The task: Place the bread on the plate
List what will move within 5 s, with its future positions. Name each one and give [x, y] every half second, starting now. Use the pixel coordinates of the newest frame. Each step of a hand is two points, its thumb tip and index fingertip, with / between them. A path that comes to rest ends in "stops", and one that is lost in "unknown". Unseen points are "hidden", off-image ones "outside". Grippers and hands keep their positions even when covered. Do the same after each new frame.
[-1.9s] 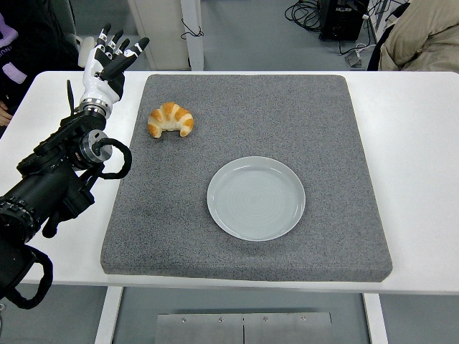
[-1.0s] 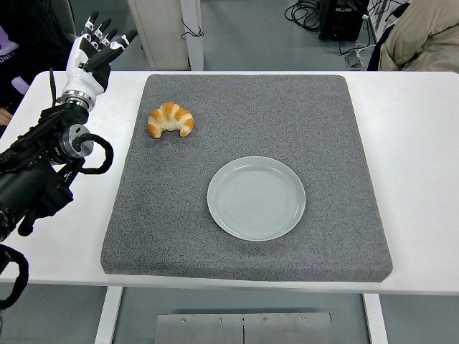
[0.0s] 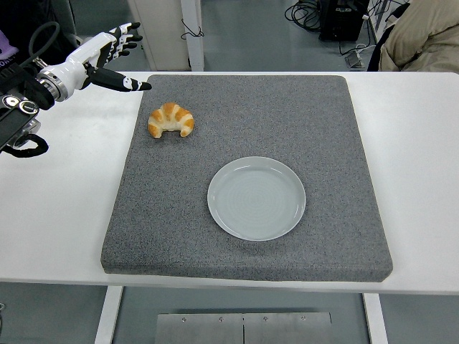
golden croissant: [171, 119] [171, 119] [171, 119] [171, 119] [171, 119] [171, 119] [171, 119] [171, 115] [170, 101] [178, 81] [217, 77]
white and black robot hand: [151, 87]/[140, 24] [154, 122]/[159, 62] [158, 125]/[167, 65] [162, 130]/[173, 72] [166, 133]/[179, 80] [169, 135]/[181, 89] [170, 134]/[182, 100] [170, 128]/[182, 101] [169, 111]/[181, 87] [177, 92]/[189, 67] [215, 89]/[232, 64]

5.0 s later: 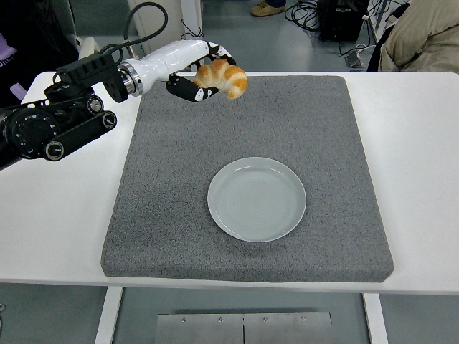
golden croissant: [220, 78] [259, 105] [270, 132] [269, 154] [262, 178] [259, 189] [259, 195] [258, 197] [264, 198] stops
white and black robot hand: [218, 90]/[235, 64] [254, 115]/[279, 92] [265, 140]/[293, 121] [263, 160]/[291, 143] [256, 182]/[283, 167] [253, 193]/[280, 178] [252, 199]/[280, 184] [252, 202]/[279, 187] [249, 200]/[287, 145] [255, 147]/[266, 74] [242, 83]/[221, 13]

